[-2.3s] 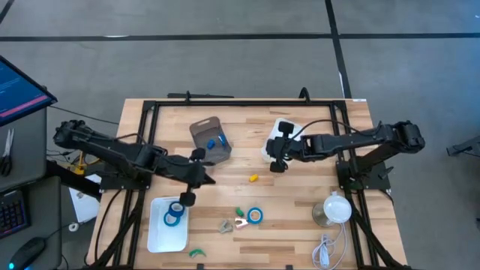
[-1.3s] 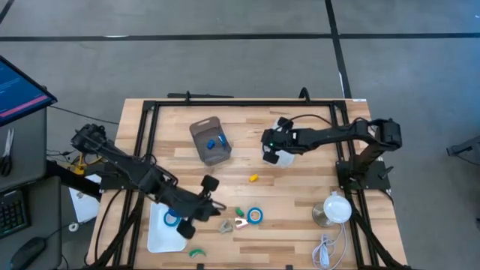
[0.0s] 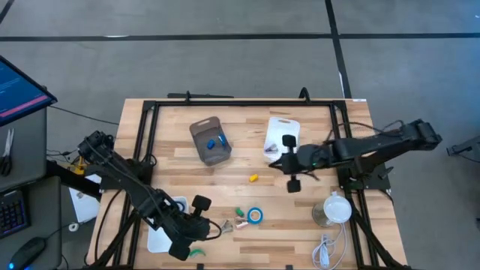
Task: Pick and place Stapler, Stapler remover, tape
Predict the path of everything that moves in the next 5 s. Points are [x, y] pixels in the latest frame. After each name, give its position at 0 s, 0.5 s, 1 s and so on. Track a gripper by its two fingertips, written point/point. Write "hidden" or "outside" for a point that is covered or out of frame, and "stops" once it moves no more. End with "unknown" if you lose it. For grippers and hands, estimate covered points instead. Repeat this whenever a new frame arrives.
robot's left gripper: [208, 233]/[208, 233] [201, 233]/[201, 233] [208, 247]/[208, 247] [206, 254]/[206, 254] [203, 247]/[202, 251] [200, 245]/[198, 252] [201, 252]/[200, 259] [202, 254]/[202, 255] [213, 242]/[213, 243] [226, 166]/[226, 166] [220, 127]/[220, 127]
robot's right gripper: [269, 165]/[269, 165] [286, 178]/[286, 178] [290, 176]/[290, 176] stops

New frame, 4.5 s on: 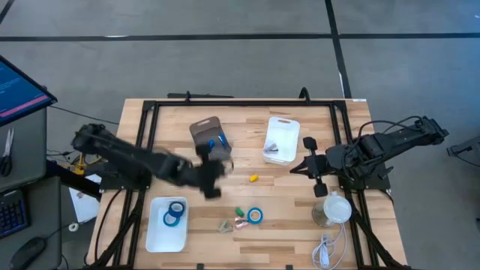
robot's left gripper: [226, 166]/[226, 166] [220, 127]/[220, 127] [215, 132]/[215, 132] [214, 136]/[214, 136] [214, 134]/[216, 137] [221, 136]/[221, 136] [205, 152]/[205, 152] stops
robot's right gripper: [291, 172]/[291, 172] [292, 173]/[292, 173] [292, 173]/[292, 173] [292, 173]/[292, 173] [292, 173]/[292, 173] [283, 174]/[283, 174] [266, 172]/[266, 172] [260, 180]/[257, 172] [255, 179]/[252, 172] stops

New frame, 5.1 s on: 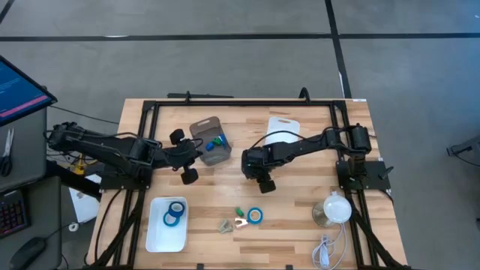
robot's right gripper: [255, 179]/[253, 173] [253, 179]/[252, 176] [239, 167]/[238, 164] [222, 149]/[222, 146] [220, 150]/[220, 148] [222, 150]/[222, 147] [222, 152]/[221, 145] [222, 147]/[222, 139] [221, 153]/[219, 140] [207, 144]/[211, 134] [210, 148]/[212, 138]

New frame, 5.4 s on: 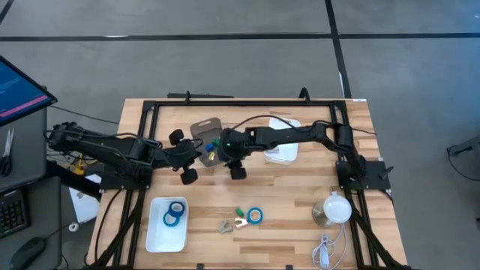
robot's left gripper: [202, 154]/[202, 154] [201, 154]/[201, 154] [202, 158]/[202, 158] [206, 163]/[206, 163] stops
robot's right gripper: [224, 166]/[222, 160] [226, 162]/[226, 162] [239, 161]/[239, 161] [253, 166]/[253, 166] [259, 173]/[259, 173] [267, 171]/[267, 171] [270, 185]/[270, 185] [262, 197]/[262, 197] [256, 202]/[256, 202] [261, 214]/[261, 214] [261, 228]/[261, 228]

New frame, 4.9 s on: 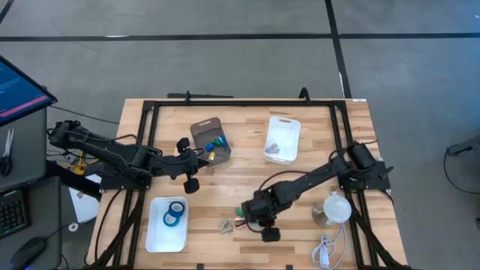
robot's left gripper: [209, 163]/[209, 163] [209, 163]/[209, 163] [209, 163]/[209, 163] [209, 163]/[209, 163] [209, 163]/[209, 163] [209, 162]/[209, 162] [219, 159]/[219, 160] [222, 159]/[223, 165] [234, 168]/[233, 174] stops
robot's right gripper: [261, 225]/[261, 225] [260, 225]/[260, 225] [258, 224]/[257, 221] [261, 222]/[260, 219] [262, 222]/[261, 219] [255, 210]/[255, 208] [240, 180]/[240, 178] [232, 168]/[232, 166] [230, 169]/[230, 168] [231, 176]/[231, 174] [232, 176]/[232, 175]

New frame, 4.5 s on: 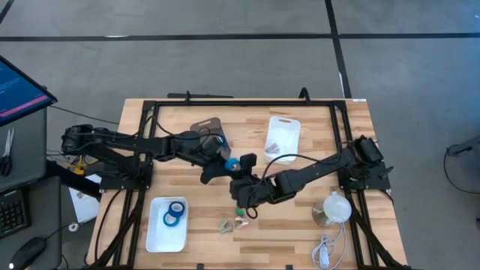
light blue tape roll: [233, 166] [234, 169] [235, 171] [236, 169] [237, 167] [234, 167] [211, 170] [195, 188] [179, 205] [171, 215] [170, 217]
robot's left gripper: [234, 167]/[234, 173] [234, 169]/[233, 175] [234, 171]/[233, 175] [235, 169]/[233, 172] [235, 168]/[234, 169] [232, 169]/[232, 170] [209, 177]/[209, 177] [193, 195]/[193, 195] [177, 210]/[177, 210] [165, 221]/[165, 221] [164, 219]/[164, 226]
robot's right gripper: [231, 176]/[231, 174] [232, 176]/[232, 175] [231, 175]/[231, 174] [232, 182]/[233, 171] [238, 185]/[239, 175] [261, 186]/[261, 179] [275, 171]/[275, 171] [276, 169]/[276, 169] [283, 155]/[283, 155] [283, 150]/[283, 150] [283, 150]/[283, 150]

